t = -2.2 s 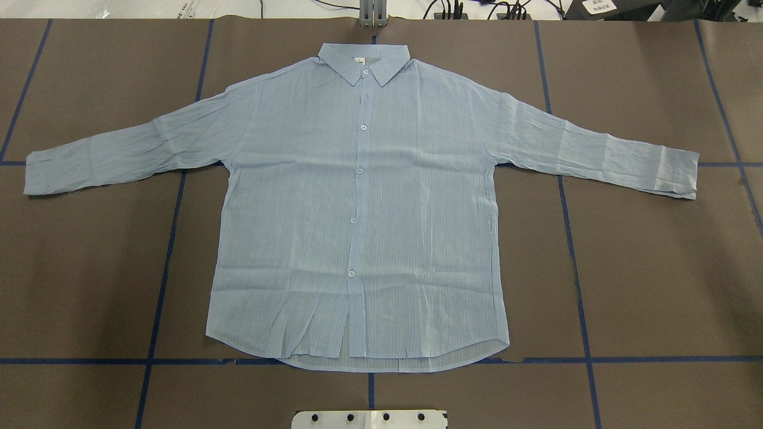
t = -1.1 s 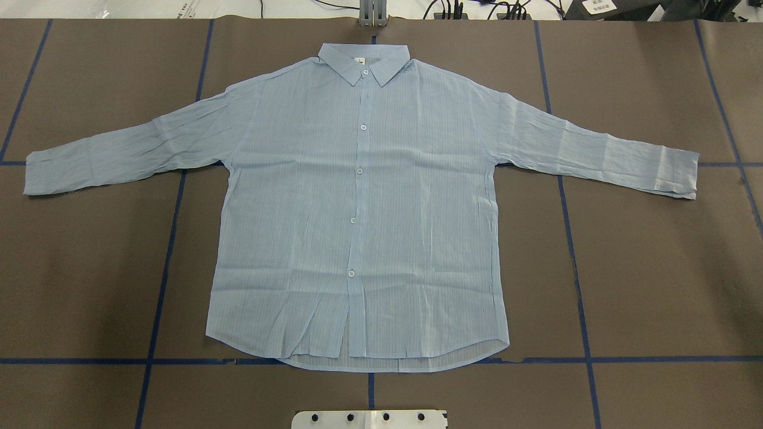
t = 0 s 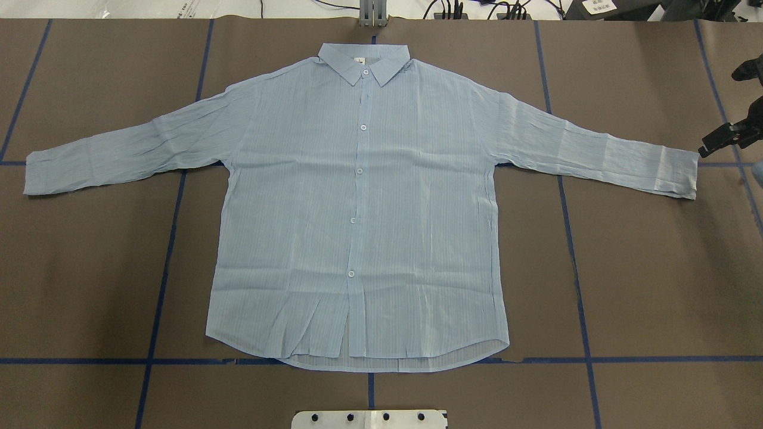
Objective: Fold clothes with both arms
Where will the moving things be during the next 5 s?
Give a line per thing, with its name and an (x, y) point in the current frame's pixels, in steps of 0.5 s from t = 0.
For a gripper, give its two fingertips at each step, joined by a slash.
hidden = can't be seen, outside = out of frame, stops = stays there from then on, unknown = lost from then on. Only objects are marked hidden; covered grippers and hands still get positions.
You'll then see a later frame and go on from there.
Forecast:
light blue button-up shirt: (359, 205) (359, 205) (359, 205) (359, 205) (359, 205) (358, 205) (356, 205) (355, 205) (350, 206) (343, 208) (336, 210)
robot's right gripper: (702, 154)/(738, 145) (685, 158)/(717, 149) (680, 156)/(708, 148) (685, 159)/(707, 153) (688, 161)/(707, 156) (695, 159)/(699, 157) (693, 141)/(693, 141) (670, 132)/(670, 132) (569, 138)/(569, 138) (433, 129)/(433, 129) (328, 123)/(328, 123)

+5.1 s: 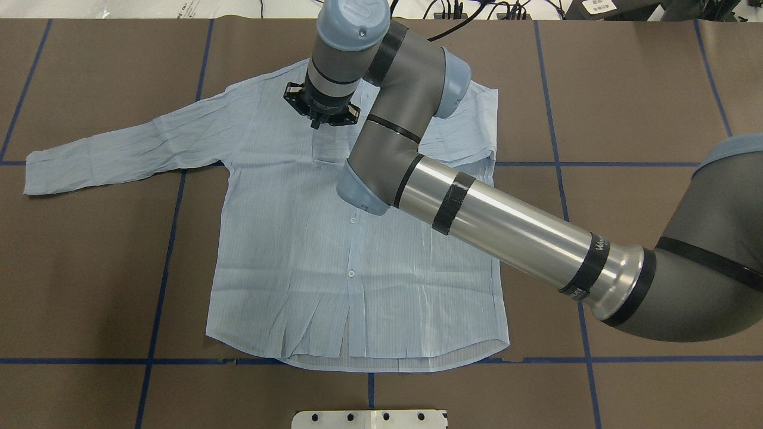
robot's left gripper: outside outside outside outside outside outside outside/(26, 152) outside/(32, 166) (19, 186)/(48, 176) (19, 193)/(46, 184) (18, 197)/(41, 189)
robot's right gripper: (317, 125)/(317, 125) (290, 128)/(290, 128) (279, 133)/(279, 133) (276, 134)/(277, 135) (239, 117)/(271, 129) (268, 116)/(314, 134) (349, 120)/(391, 139) (427, 98)/(467, 120) (461, 104)/(500, 126) stops

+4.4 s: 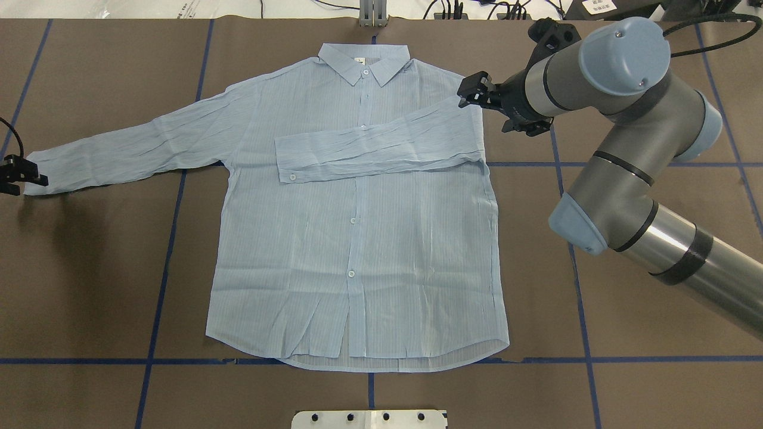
light blue button-up shirt: (331, 211) (331, 211) (331, 211) (334, 211) (338, 211) (347, 214) (355, 216) stops
robot's left gripper: (21, 191)/(47, 182) (18, 197)/(42, 188) (25, 195)/(37, 191) (45, 189)/(45, 188) (112, 129)/(112, 129) (226, 105)/(226, 105) (354, 113)/(355, 113) (414, 141)/(414, 141) (426, 155)/(427, 155) (420, 165)/(450, 145) (385, 180)/(419, 157)
robot's right gripper: (463, 104)/(503, 126) (464, 103)/(504, 125) (471, 104)/(510, 126) (475, 105)/(515, 126) (501, 107)/(542, 124) (538, 106)/(580, 121) (566, 105)/(608, 120) (571, 107)/(612, 121) (578, 110)/(620, 124) (578, 112)/(620, 126) (530, 156)/(571, 170)

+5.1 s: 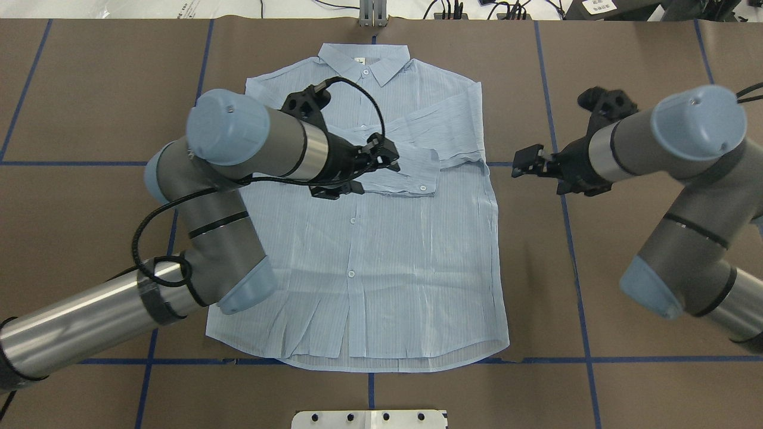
robot's left gripper: (366, 187)/(399, 166) (290, 204)/(321, 189) (267, 207)/(297, 194) (264, 208)/(295, 195) (264, 209)/(295, 196) (264, 209)/(294, 196) (263, 209)/(294, 196) (263, 209)/(294, 196) (263, 209)/(294, 196) (260, 210)/(291, 197) (222, 220)/(255, 206)
robot's right gripper: (516, 173)/(557, 188) (473, 253)/(513, 273) (472, 293)/(513, 316) (473, 309)/(511, 332) (478, 314)/(514, 336) (480, 318)/(515, 339) (481, 324)/(516, 345) (482, 328)/(515, 348) (492, 334)/(506, 343) (503, 339)/(504, 340) (506, 341)/(506, 342)

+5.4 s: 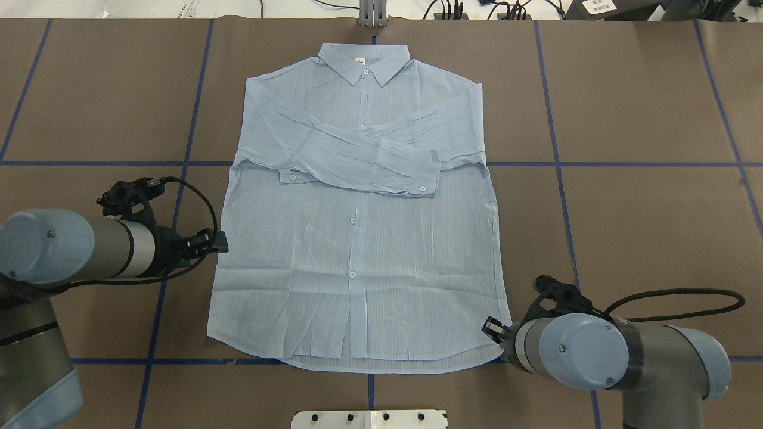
light blue button-up shirt: (361, 219) (361, 219) (361, 219) (361, 219) (361, 219) (361, 219) (361, 219) (362, 221) (367, 238) (369, 243) (367, 224)
robot's left gripper: (191, 261)/(226, 249) (192, 310)/(228, 297) (196, 320)/(228, 309) (198, 326)/(228, 316) (201, 332)/(227, 323) (206, 334)/(225, 328) (217, 332)/(217, 332) (218, 337)/(218, 337) (220, 360)/(221, 360) (230, 372)/(230, 371) (236, 280)/(236, 280)
robot's right gripper: (505, 343)/(505, 343) (504, 344)/(504, 344) (503, 344)/(503, 344) (502, 344)/(503, 344) (502, 344)/(502, 344) (501, 345)/(501, 345) (500, 345)/(501, 345) (500, 349)/(500, 349) (517, 362)/(517, 363) (523, 349)/(524, 349) (520, 281)/(520, 281)

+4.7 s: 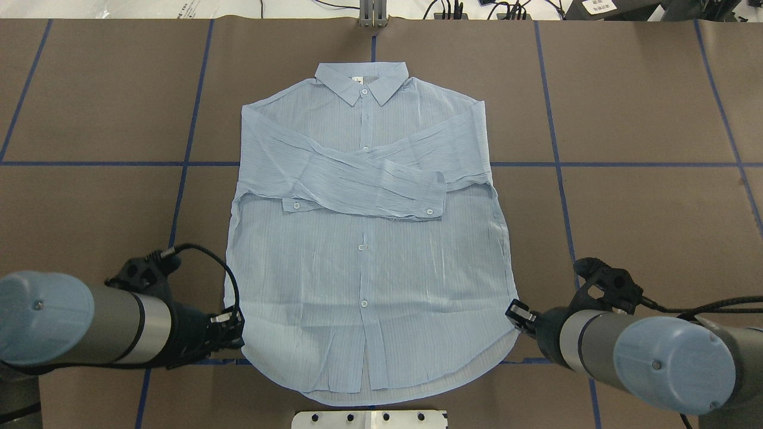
light blue button-up shirt: (368, 242) (367, 212) (365, 182) (366, 167) (363, 158) (360, 150) stops
robot's left gripper: (239, 342)/(239, 341) (220, 243)/(221, 243) (205, 200)/(205, 200) (225, 147)/(226, 147) (223, 113)/(223, 113) (224, 93)/(225, 93) (232, 84)/(232, 84) (238, 91)/(238, 91) (233, 97)/(244, 89) (227, 98)/(237, 89) (219, 101)/(230, 92)
robot's right gripper: (521, 324)/(521, 324) (520, 256)/(520, 256) (519, 211)/(519, 212) (511, 165)/(511, 165) (493, 116)/(493, 116) (482, 97)/(482, 97) (484, 96)/(484, 96) (484, 97)/(484, 97) (472, 89)/(490, 103) (468, 127)/(502, 153) (481, 184)/(516, 210)

